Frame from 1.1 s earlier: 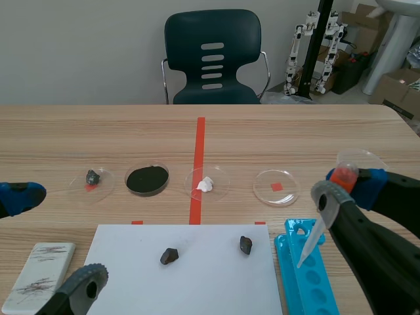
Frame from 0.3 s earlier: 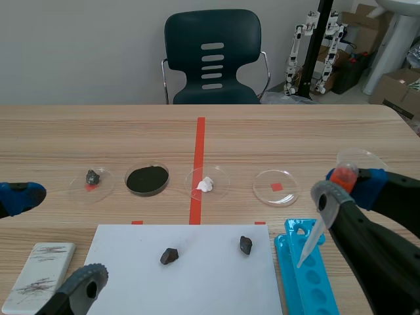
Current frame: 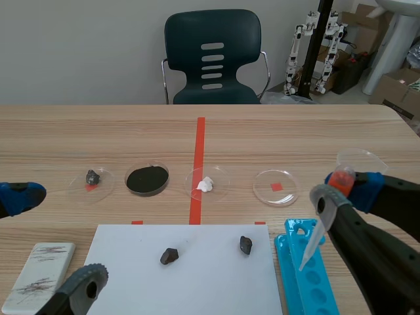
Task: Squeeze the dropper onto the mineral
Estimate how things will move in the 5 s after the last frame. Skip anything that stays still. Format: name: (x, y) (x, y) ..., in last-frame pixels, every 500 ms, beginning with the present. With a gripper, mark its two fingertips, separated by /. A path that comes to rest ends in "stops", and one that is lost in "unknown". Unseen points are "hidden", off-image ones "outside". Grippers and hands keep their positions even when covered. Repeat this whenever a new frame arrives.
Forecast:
clear plastic dropper with red-taped bulb: (328, 209) (329, 127) (265, 100) (207, 119) (203, 125) (201, 132) (199, 137) (199, 139) (200, 139) (206, 133) (235, 128)
robot's right gripper: (324, 196)/(335, 186) (322, 113)/(332, 106) (256, 90)/(264, 86) (201, 107)/(208, 103) (196, 112)/(203, 108) (193, 119)/(200, 115) (192, 123)/(198, 120) (194, 124)/(197, 122) (195, 123)/(196, 122) (201, 115)/(202, 114) (233, 94)/(236, 93)

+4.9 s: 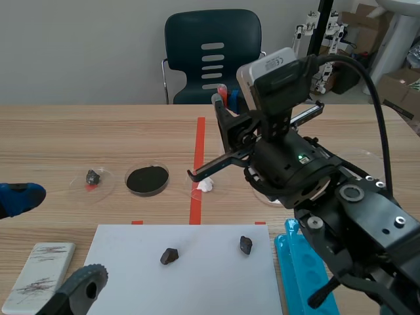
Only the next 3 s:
clear plastic dropper with red-taped bulb: (222, 121) (286, 155) (310, 205) (316, 218) (315, 230) stops
robot's right gripper: (221, 97)/(224, 96) (292, 127)/(297, 126) (315, 192)/(319, 190) (321, 205)/(325, 202) (318, 216)/(322, 213) stops

